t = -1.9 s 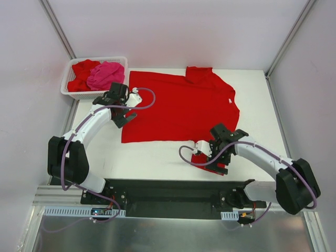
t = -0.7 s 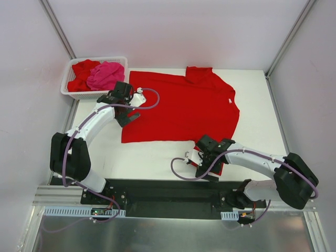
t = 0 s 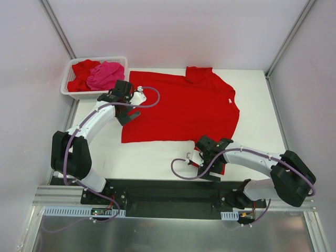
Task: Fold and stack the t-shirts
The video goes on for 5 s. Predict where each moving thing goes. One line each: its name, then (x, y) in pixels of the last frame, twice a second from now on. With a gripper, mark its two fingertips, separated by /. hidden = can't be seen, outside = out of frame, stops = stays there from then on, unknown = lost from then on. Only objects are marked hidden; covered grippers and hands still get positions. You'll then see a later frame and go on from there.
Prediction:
robot's left gripper: (113, 104)/(123, 120) (114, 104)/(124, 120) (115, 104)/(125, 120) (117, 104)/(127, 120) (117, 104)/(126, 120) (117, 121)/(122, 138) (122, 129)/(122, 145) (126, 132)/(124, 147) (126, 139)/(124, 153) (127, 133)/(125, 147) (127, 134)/(125, 147)
robot's right gripper: (214, 181)/(216, 164) (216, 177)/(219, 159) (220, 178)/(222, 163) (220, 175)/(221, 168) (221, 173)/(221, 171) stops

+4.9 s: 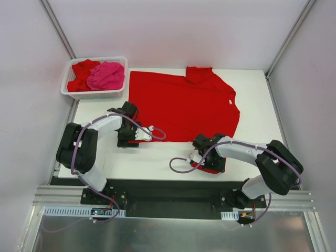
red t-shirt: (184, 111) (183, 112) (183, 113) (183, 114) (183, 114) (183, 116) (182, 117) (180, 118) (179, 118) stops
robot's left gripper: (127, 134)/(125, 147) (126, 135)/(124, 146) (125, 137)/(124, 143) (124, 138)/(124, 138) (123, 136)/(123, 137) (119, 137)/(119, 138) (115, 145)/(115, 145) (115, 146)/(115, 146) (116, 143)/(116, 143) (118, 146)/(118, 147) (117, 146)/(117, 146)
robot's right gripper: (221, 171)/(221, 171) (221, 171)/(221, 171) (221, 171)/(221, 171) (216, 174)/(216, 174) (216, 175)/(216, 174) (218, 173)/(218, 173) (214, 168)/(214, 168) (214, 156)/(214, 156) (217, 144)/(217, 144) (220, 140)/(220, 139) (224, 140)/(224, 139)

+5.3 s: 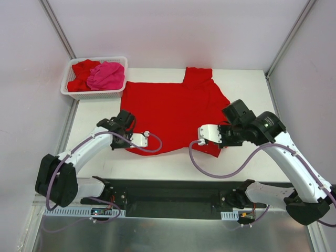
robot's left gripper: (117, 144)/(117, 145) (113, 144)/(113, 144) (108, 145)/(108, 146) (110, 141)/(110, 142) (112, 130)/(112, 131) (112, 130)/(112, 131) (111, 130)/(112, 130) (111, 129)/(111, 129) (111, 128)/(111, 129) (111, 126)/(111, 127) (111, 124)/(111, 125)
robot's right gripper: (226, 139)/(226, 139) (233, 143)/(233, 142) (235, 141)/(235, 141) (240, 144)/(240, 143) (239, 144)/(239, 144) (234, 129)/(234, 129) (232, 126)/(232, 126) (229, 121)/(229, 120) (228, 119)/(228, 119) (227, 116)/(227, 116) (228, 113)/(228, 113)

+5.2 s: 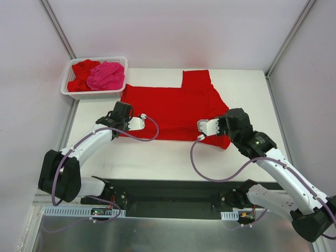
robot's left gripper: (111, 121)/(111, 122) (112, 119)/(112, 120) (112, 119)/(112, 120) (110, 120)/(110, 120) (111, 116)/(111, 117) (112, 113)/(112, 114) (112, 112)/(112, 112) (114, 112)/(114, 112) (115, 109)/(115, 110) stops
robot's right gripper: (228, 112)/(228, 112) (230, 108)/(230, 108) (228, 107)/(228, 107) (226, 103)/(226, 103) (226, 101)/(226, 101) (227, 101)/(227, 101) (226, 99)/(226, 99) (224, 101)/(224, 100) (221, 102)/(221, 102) (218, 101)/(218, 101) (218, 99)/(218, 99)

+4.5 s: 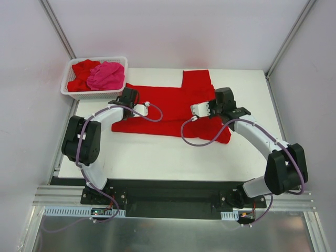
robot's left gripper: (116, 110)/(116, 111) (116, 110)/(116, 111) (116, 110)/(116, 111) (116, 110)/(116, 111) (115, 110)/(115, 110) (108, 78)/(114, 95) (129, 111)/(136, 127) (125, 126)/(132, 140) (124, 119)/(131, 132) (120, 121)/(128, 133) (120, 122)/(128, 134)
robot's right gripper: (218, 101)/(218, 101) (218, 99)/(218, 99) (217, 100)/(217, 100) (215, 95)/(215, 94) (214, 97)/(213, 93) (218, 95)/(219, 79) (214, 124)/(216, 119) (211, 134)/(217, 122) (215, 136)/(221, 124) (220, 141)/(225, 129) (222, 138)/(228, 126)

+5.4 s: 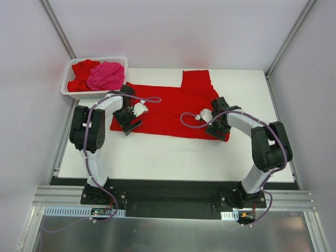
red t-shirt: (175, 108) (176, 108) (176, 108) (176, 108) (176, 109) (177, 112) (179, 118) (180, 122) stops
robot's left gripper: (120, 123)/(127, 135) (118, 125)/(125, 137) (117, 124)/(124, 136) (119, 106)/(128, 118) (120, 110)/(129, 121) (121, 116)/(129, 128) (125, 121)/(133, 134) (124, 124)/(132, 138) (124, 133)/(132, 147) (126, 121)/(133, 135) (124, 121)/(131, 134)
robot's right gripper: (222, 138)/(228, 126) (226, 138)/(232, 126) (225, 131)/(232, 118) (220, 130)/(227, 118) (219, 132)/(227, 119) (221, 134)/(228, 121) (225, 144)/(231, 130) (227, 151)/(233, 137) stops

